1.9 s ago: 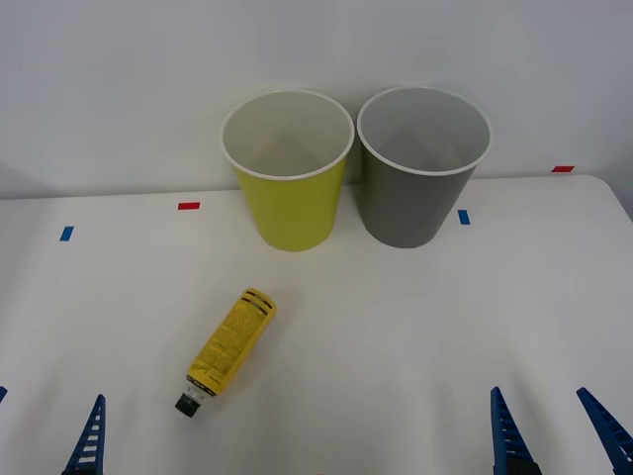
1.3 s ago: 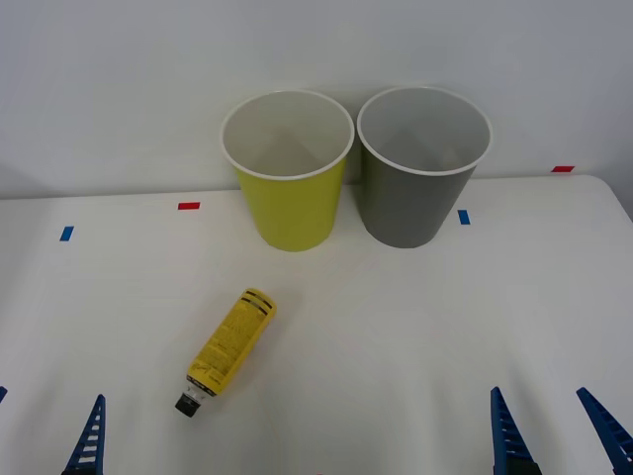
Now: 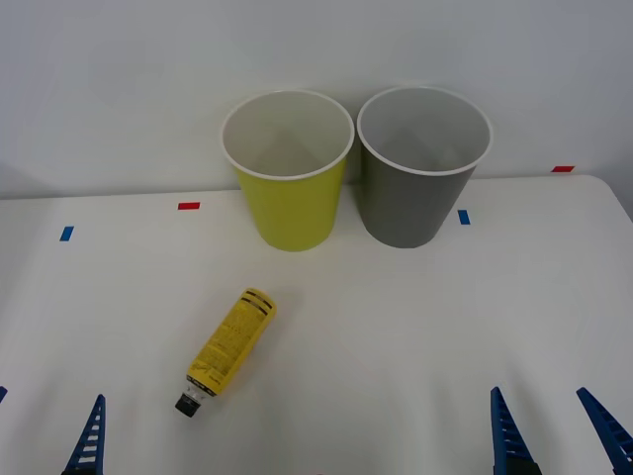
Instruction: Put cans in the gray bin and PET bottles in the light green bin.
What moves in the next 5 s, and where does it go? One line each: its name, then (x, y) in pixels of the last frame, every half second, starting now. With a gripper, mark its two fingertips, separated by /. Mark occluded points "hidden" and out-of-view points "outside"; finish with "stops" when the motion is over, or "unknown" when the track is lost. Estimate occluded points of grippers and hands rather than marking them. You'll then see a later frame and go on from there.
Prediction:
robot's left gripper: (97, 400)/(7, 392) (97, 400)/(7, 392) (106, 406)/(20, 394) (145, 396)/(74, 367) (164, 371)/(99, 340) (183, 354)/(122, 321) (208, 353)/(153, 313) (225, 359)/(174, 311) (241, 358)/(189, 312) (247, 353)/(197, 310) (265, 347)/(214, 308)

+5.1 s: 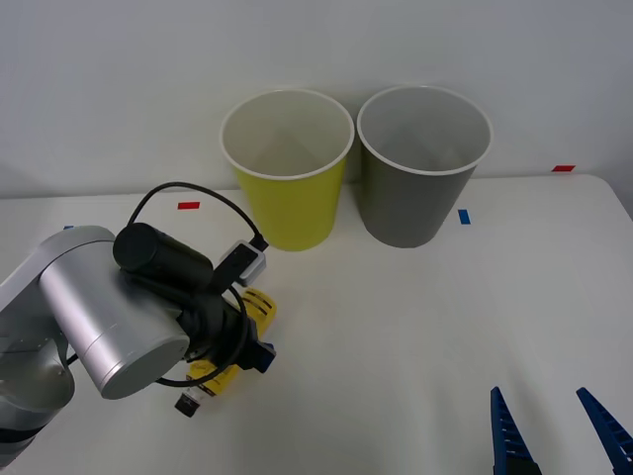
yellow PET bottle: (228, 347) (228, 347) (228, 347) (228, 347) (228, 347) (228, 347) (228, 347) (228, 347) (226, 347) (225, 342) (221, 323)
robot's left gripper: (267, 347)/(216, 309) (277, 342)/(227, 307) (276, 340)/(225, 306) (278, 338)/(227, 306) (275, 338)/(225, 307) (278, 338)/(228, 309) (281, 338)/(231, 311) (275, 340)/(229, 314) (258, 330)/(247, 324) (258, 323)/(249, 318) (255, 308)/(247, 301)

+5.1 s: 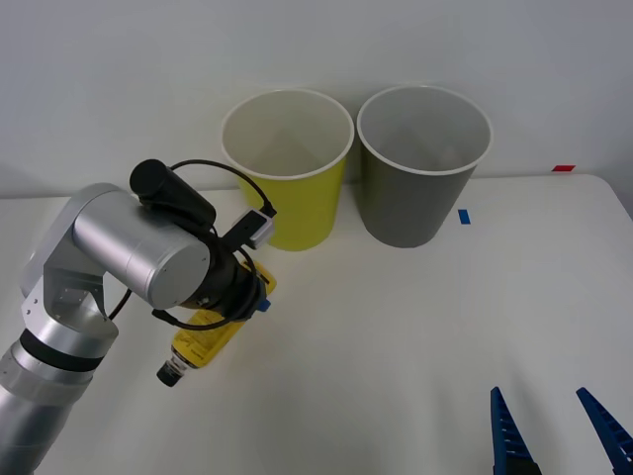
yellow PET bottle: (220, 318) (206, 295) (171, 268) (133, 199) (97, 113) (147, 37) (211, 3) (264, 11) (297, 20) (300, 30) (304, 96)
robot's left gripper: (257, 299)/(248, 292) (249, 270)/(239, 264) (210, 235)/(199, 230) (158, 172)/(145, 166) (129, 73)/(112, 66) outside outside outside outside outside outside

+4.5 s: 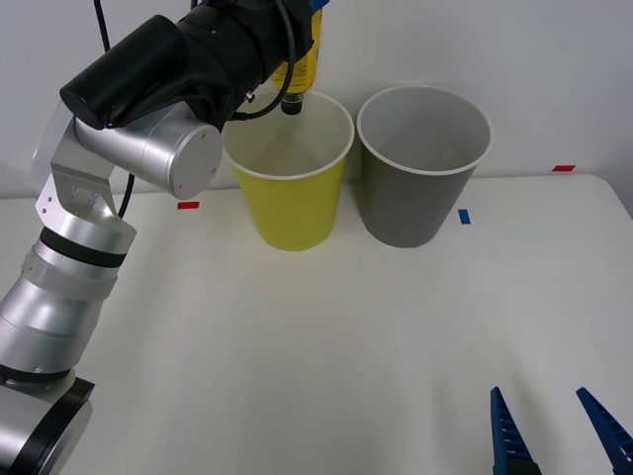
yellow PET bottle: (300, 26) (303, 92) (307, 158) (308, 167) stops
robot's left gripper: outside outside outside outside (252, 3)/outside (183, 74)/(101, 46) (132, 147)/(50, 131) (113, 201)/(30, 186) (120, 233)/(40, 221) (104, 252)/(18, 245) (113, 322)/(30, 316)

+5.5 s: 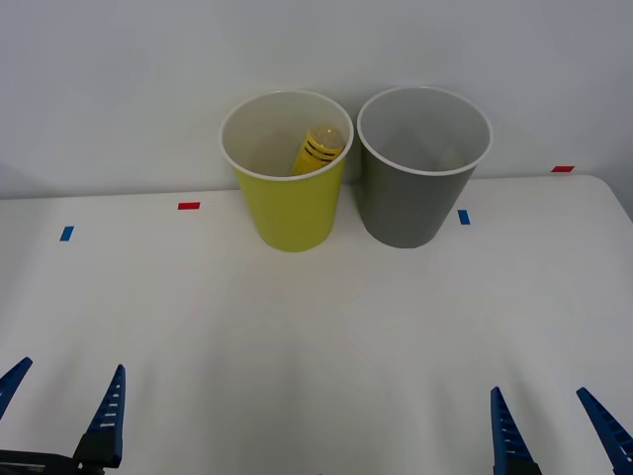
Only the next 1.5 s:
robot's left gripper: (116, 372)/(31, 365) (113, 414)/(24, 406) (115, 433)/(24, 424) (115, 434)/(25, 425)

